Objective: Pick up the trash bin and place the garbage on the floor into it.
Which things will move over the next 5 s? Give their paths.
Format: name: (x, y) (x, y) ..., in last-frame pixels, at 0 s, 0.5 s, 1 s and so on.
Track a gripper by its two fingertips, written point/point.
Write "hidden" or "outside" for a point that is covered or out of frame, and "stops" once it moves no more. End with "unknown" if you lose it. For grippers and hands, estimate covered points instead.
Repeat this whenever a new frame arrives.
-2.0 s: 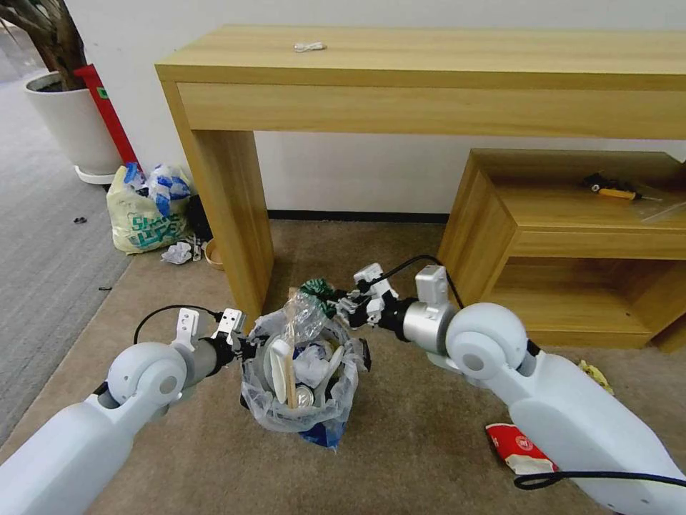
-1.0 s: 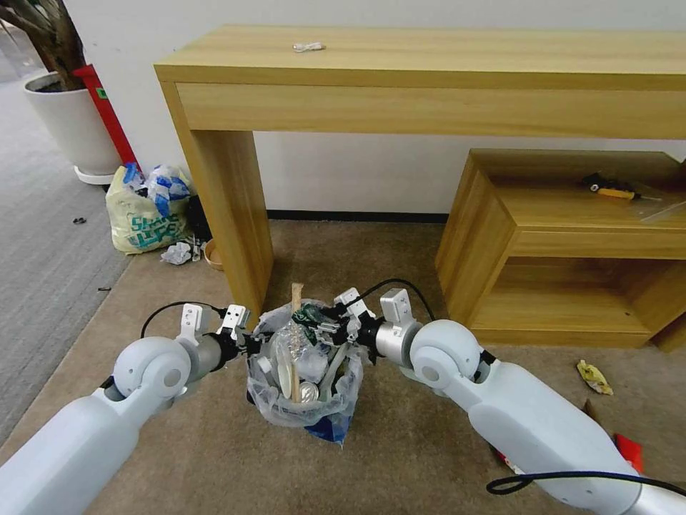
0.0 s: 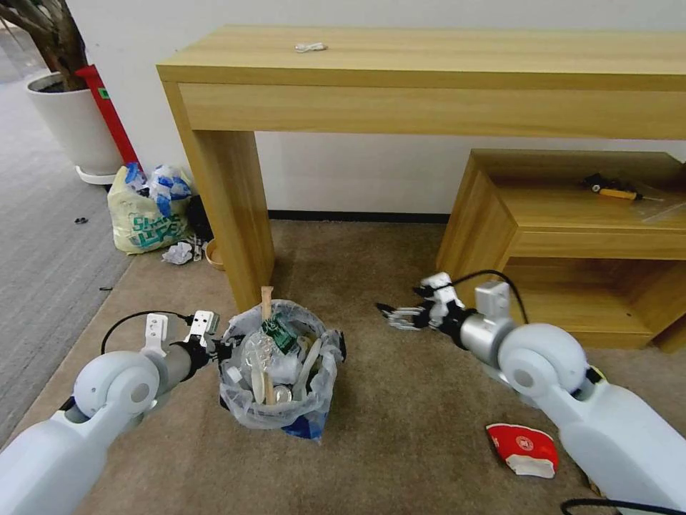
trash bin with plastic liner: (280, 368) (281, 366) (281, 364) (285, 364) (288, 365) (289, 366) (290, 366) (291, 366) (292, 367) (293, 368) (302, 364)
clear plastic bottle with green label: (264, 348) (264, 345) (265, 344) (268, 343) (270, 345) (271, 345) (272, 345) (273, 346) (274, 346) (275, 346) (284, 343)
crushed red paper cup: (523, 448) (523, 448) (523, 448) (523, 448) (523, 448) (523, 448) (523, 448) (512, 417) (495, 364) (477, 312) (426, 288)
robot's right gripper: (422, 291)/(384, 305) (463, 300)/(428, 322) (501, 363)/(474, 396) (543, 419)/(524, 458) (553, 433)/(539, 474) (558, 437)/(545, 478) (543, 440)/(535, 468) (535, 451)/(534, 457) (525, 438)/(525, 439) (499, 363)/(499, 363) (446, 266)/(446, 266)

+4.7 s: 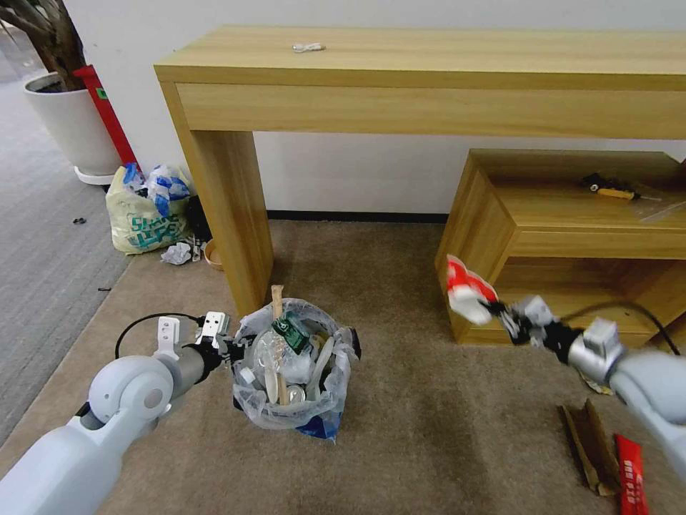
trash bin with plastic liner: (294, 368) (307, 362) (317, 357) (311, 358) (305, 363) (307, 364) (313, 359) (305, 364) (297, 368) (288, 372) (292, 371)
clear plastic bottle with green label: (275, 347) (290, 341) (300, 337) (296, 342) (290, 344) (293, 349) (299, 347) (291, 350) (282, 355) (272, 360) (275, 359)
crushed red paper cup: (469, 291) (397, 286) (330, 288) (297, 315) (299, 335) (300, 339) (298, 326) (293, 332) (287, 337) (279, 342) (282, 341)
robot's left gripper: (254, 339)/(254, 339) (260, 333)/(260, 333) (284, 325)/(284, 325) (277, 326)/(277, 326) (274, 329)/(274, 329) (276, 330)/(276, 330) (277, 331)/(277, 332) (271, 334)/(271, 334) (263, 336)/(263, 337) (254, 342)/(254, 342) (256, 340)/(256, 340)
robot's right gripper: (487, 322)/(487, 322) (419, 275)/(419, 275) (349, 295)/(349, 295) (316, 323)/(316, 323) (319, 343)/(319, 344) (321, 350)/(321, 350) (321, 324)/(320, 339) (326, 303)/(322, 346) (344, 274)/(328, 323) (421, 250)/(383, 274) (472, 278)/(429, 292)

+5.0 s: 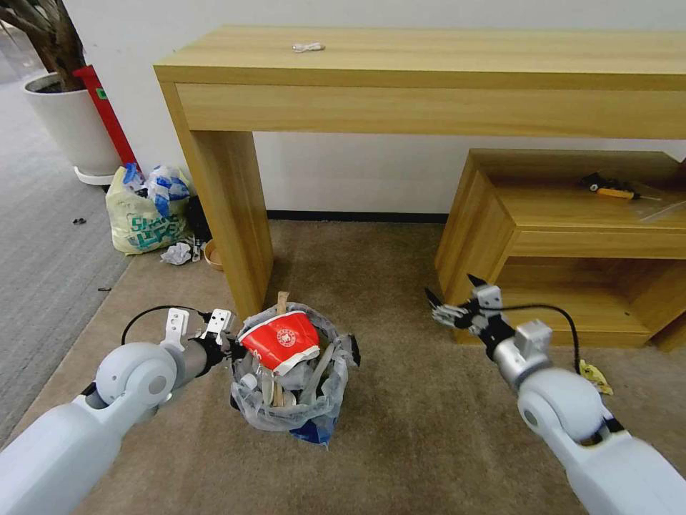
trash bin with plastic liner: (292, 371) (292, 375) (292, 379) stops
clear plastic bottle with green label: (275, 359) (275, 363) (275, 367) stops
crushed red paper cup: (282, 341) (284, 348) (286, 355) (288, 359) stops
folded brown cardboard: hidden hidden (592, 447) (580, 447) (557, 447) (526, 447) (495, 447) (476, 447) (473, 447) stops
long red wrapper: hidden hidden (632, 479) (620, 479) (607, 479) hidden (531, 479) (510, 479) stops
robot's right gripper: (472, 278)/(429, 292) (508, 304)/(459, 314) (511, 341)/(460, 349) (514, 340)/(462, 352) (514, 340)/(463, 353) (514, 342)/(463, 354) (512, 345)/(461, 357) (515, 353)/(465, 362) (530, 408)/(486, 417) (511, 420)/(472, 421) (488, 430)/(457, 429)

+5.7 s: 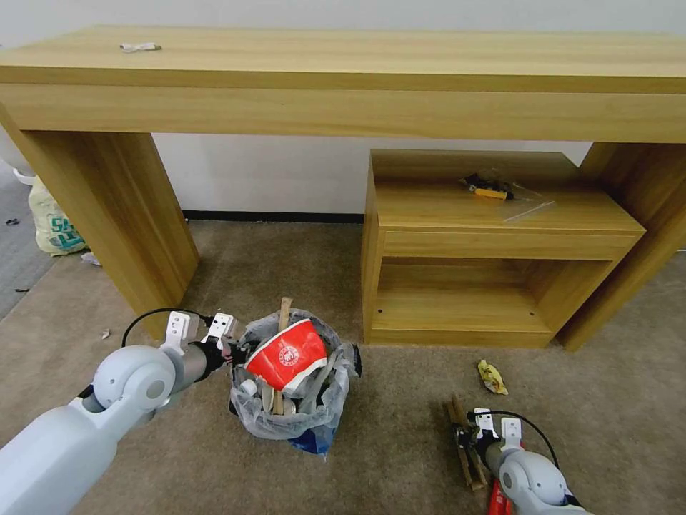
trash bin with plastic liner: (292, 379) (293, 379) (298, 379) (303, 365) (311, 355) (314, 354) (312, 353) (310, 353) (306, 352) (301, 351) (297, 351)
clear plastic bottle with green label: (274, 365) (276, 365) (282, 363) (287, 349) (295, 340) hidden (294, 338) (292, 338) (288, 337) (282, 337) (278, 338)
crushed red paper cup: (287, 355) (289, 355) (295, 355) (299, 341) (308, 334) (309, 344) (307, 349) (305, 349) (301, 346) (295, 345) (289, 345)
folded brown cardboard: (468, 443) (475, 418) (460, 362) (403, 305) (350, 284) (302, 307) (307, 312) (318, 312) (321, 312) (316, 313) (311, 313)
robot's left gripper: (259, 346)/(259, 346) (260, 344)/(260, 344) (265, 346)/(265, 346) (271, 332)/(271, 332) (280, 324)/(280, 324) (284, 321)/(284, 321) (284, 318)/(284, 318) (280, 319)/(280, 319) (277, 318)/(277, 318) (268, 322)/(268, 322) (263, 320)/(263, 320)
robot's right gripper: (463, 428)/(457, 428) (466, 412)/(466, 412) (452, 342)/(452, 342) (391, 289)/(391, 289) (339, 271)/(338, 271) (289, 295)/(289, 295) (301, 303)/(298, 305) (321, 295)/(297, 306) (335, 288)/(299, 303) (349, 275)/(312, 290) (404, 275)/(364, 290)

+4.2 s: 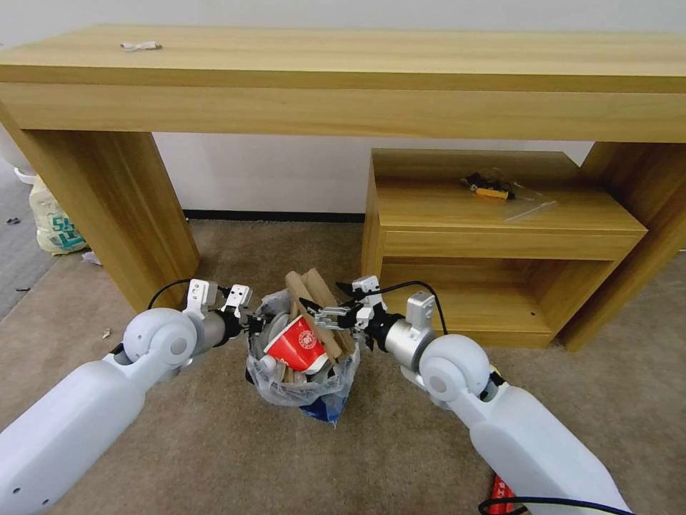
long red wrapper: (506, 479) (506, 479) (506, 479) (506, 479) (506, 479) (506, 479) (505, 479) (505, 479) (502, 478) (500, 460) (477, 395)
robot's right gripper: (339, 283)/(303, 299) (365, 269)/(327, 284) (435, 290)/(394, 302) (506, 362)/(463, 369) (552, 434)/(507, 431) (555, 477)/(510, 469) (534, 478)/(500, 470) (522, 479)/(490, 470) (509, 477)/(493, 472) (501, 468)/(500, 467) (481, 378)/(480, 378)

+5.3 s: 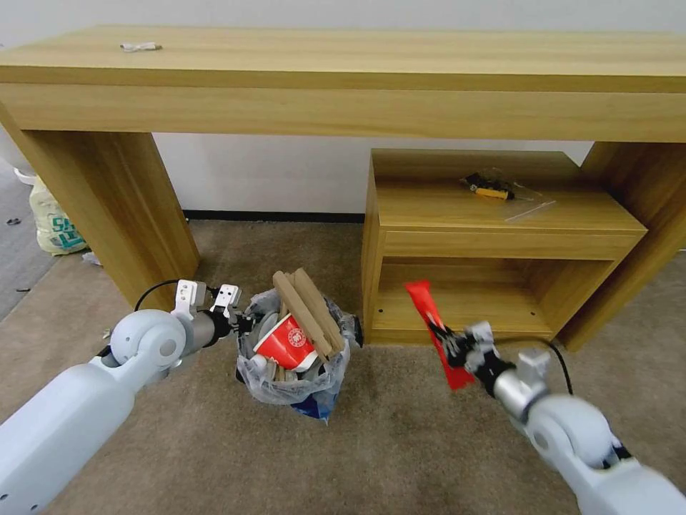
long red wrapper: (439, 335) (382, 322) (325, 309) (279, 300) (279, 306) (279, 311) (278, 315) (275, 316) (273, 317) (273, 318) (268, 320)
robot's right gripper: (432, 325)/(432, 325) (351, 288)/(351, 288) (290, 294)/(289, 294) (271, 292)/(271, 292) (273, 294)/(273, 294) (276, 297)/(275, 297) (288, 293)/(268, 305) (297, 293)/(260, 313) (296, 293)/(257, 313) (317, 280)/(278, 300) (381, 273)/(342, 288)

